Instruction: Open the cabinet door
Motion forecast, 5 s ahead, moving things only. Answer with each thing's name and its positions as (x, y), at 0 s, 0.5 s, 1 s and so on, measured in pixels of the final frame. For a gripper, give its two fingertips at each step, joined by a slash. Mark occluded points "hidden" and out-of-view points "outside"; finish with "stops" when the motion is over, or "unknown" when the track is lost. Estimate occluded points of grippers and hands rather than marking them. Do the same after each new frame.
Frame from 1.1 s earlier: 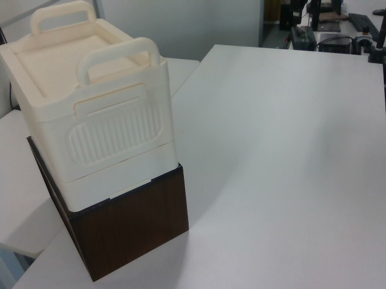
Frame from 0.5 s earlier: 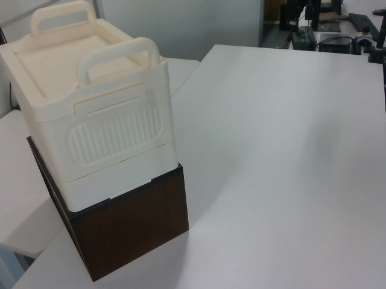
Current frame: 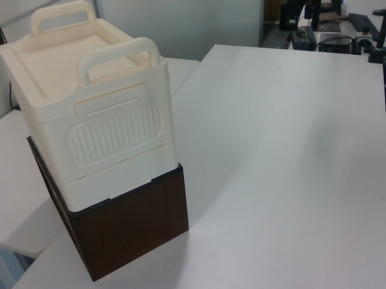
gripper: (308, 19)/(295, 30) (305, 29)/(293, 40) (293, 38)/(288, 51) (265, 41)/(266, 52) (219, 68)/(224, 82) (196, 78)/(204, 94) (188, 78)/(195, 90) (176, 91)/(182, 104) (166, 95)/(169, 103) (165, 100)/(166, 104) (173, 98)/(174, 101)

